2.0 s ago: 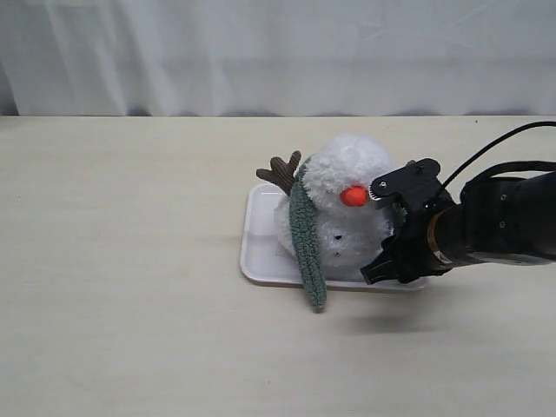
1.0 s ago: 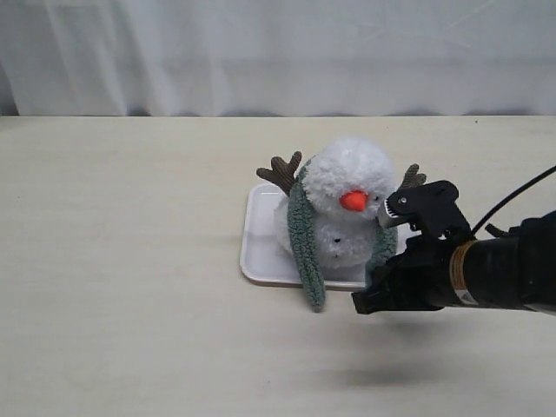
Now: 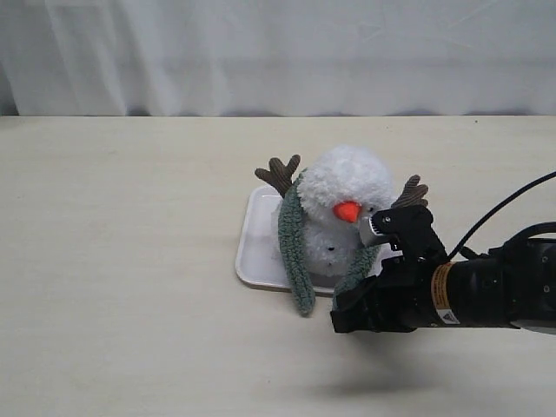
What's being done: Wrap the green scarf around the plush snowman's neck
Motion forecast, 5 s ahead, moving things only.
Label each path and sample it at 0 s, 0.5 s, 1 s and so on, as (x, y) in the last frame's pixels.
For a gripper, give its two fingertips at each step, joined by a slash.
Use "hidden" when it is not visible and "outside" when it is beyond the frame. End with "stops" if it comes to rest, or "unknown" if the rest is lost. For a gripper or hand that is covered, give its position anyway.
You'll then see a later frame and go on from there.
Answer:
green scarf: (328, 245) (327, 243) (325, 242) (324, 238) (325, 233) (325, 234) (323, 235) (332, 235) stops
white plush snowman: (339, 209) (338, 207) (338, 207) (338, 202) (341, 197) stops
robot's right gripper: (339, 303)/(347, 300) (311, 298)/(353, 287) (296, 298)/(338, 288) (281, 288)/(320, 278) (277, 287)/(312, 280) (293, 282)/(296, 282) (286, 290)/(289, 289) (251, 318)/(278, 315) (210, 305)/(226, 302) (216, 260)/(235, 261) (271, 284)/(300, 278)

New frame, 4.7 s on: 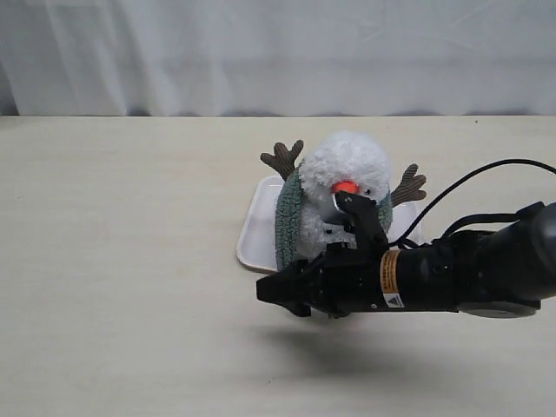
green scarf: (333, 237) (333, 237) (333, 237) (333, 236) (332, 233) (332, 229) (344, 226) (349, 232) (350, 240) stops
robot's right gripper: (254, 286)/(282, 283) (281, 272)/(311, 262) (273, 277)/(313, 264) (279, 275)/(310, 266) (258, 275)/(290, 266) (274, 260)/(277, 260) (335, 249)/(339, 248) (359, 265)/(362, 264) (359, 278)/(362, 277) (335, 275)/(369, 263) (369, 296)/(414, 281)

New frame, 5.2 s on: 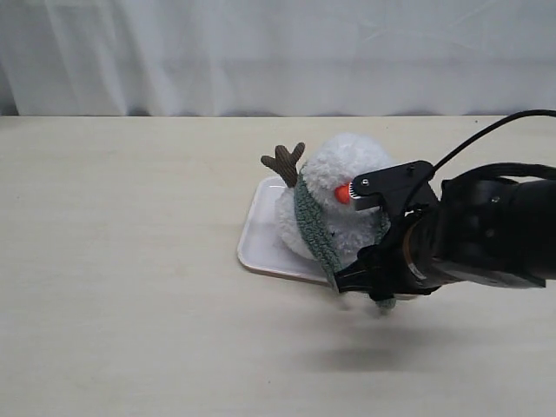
green scarf: (346, 238) (346, 238) (340, 235) (335, 235) (334, 237) (335, 237) (335, 239) (338, 242) stops
robot's right gripper: (367, 276)/(412, 264) (386, 282)/(390, 281) (352, 277)/(356, 276) (324, 267)/(327, 267) (319, 280)/(323, 279) (292, 288)/(338, 278) (298, 296)/(316, 292) (330, 309)/(333, 308) (327, 303)/(338, 298) (356, 328)/(400, 314) (377, 344)/(419, 329)

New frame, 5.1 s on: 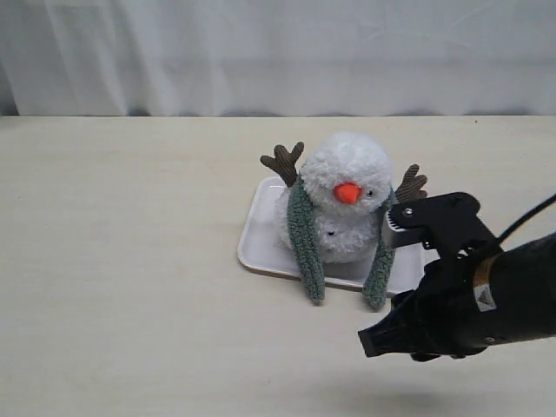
robot's right gripper: (384, 334)/(418, 323) (443, 264)/(447, 262) (525, 234)/(529, 233) outside outside stops

